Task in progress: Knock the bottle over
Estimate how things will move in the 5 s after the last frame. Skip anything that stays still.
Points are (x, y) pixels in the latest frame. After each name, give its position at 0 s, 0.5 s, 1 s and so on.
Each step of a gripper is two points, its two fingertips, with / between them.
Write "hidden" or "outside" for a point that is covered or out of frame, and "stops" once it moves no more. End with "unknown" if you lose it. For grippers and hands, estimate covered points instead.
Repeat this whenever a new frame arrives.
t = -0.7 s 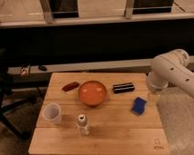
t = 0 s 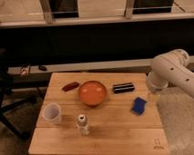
robot's right gripper: (150, 113)/(144, 91) (150, 113)/(144, 91) (150, 113)/(144, 91) (150, 113)/(144, 91) (150, 113)/(144, 91) (143, 114)/(136, 91) (138, 115)/(131, 93) (134, 118)/(126, 95) (129, 121)/(120, 98) (125, 127)/(114, 104) (121, 132)/(108, 108)

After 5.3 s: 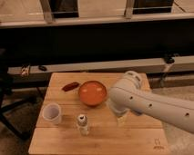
white plastic bottle: (83, 125) (83, 125) (83, 125) (83, 125) (83, 125) (82, 125) (80, 126) (68, 130) (55, 136) (55, 133) (55, 131)
robot's right gripper: (119, 134)/(106, 110) (113, 136)/(99, 113) (111, 137)/(96, 114) (107, 133)/(98, 120) (99, 128)/(98, 127) (94, 129)/(93, 128) (86, 129)/(85, 128) (80, 128)/(79, 127) (80, 124)/(79, 123) (79, 121)/(78, 120) (80, 117)/(79, 116)

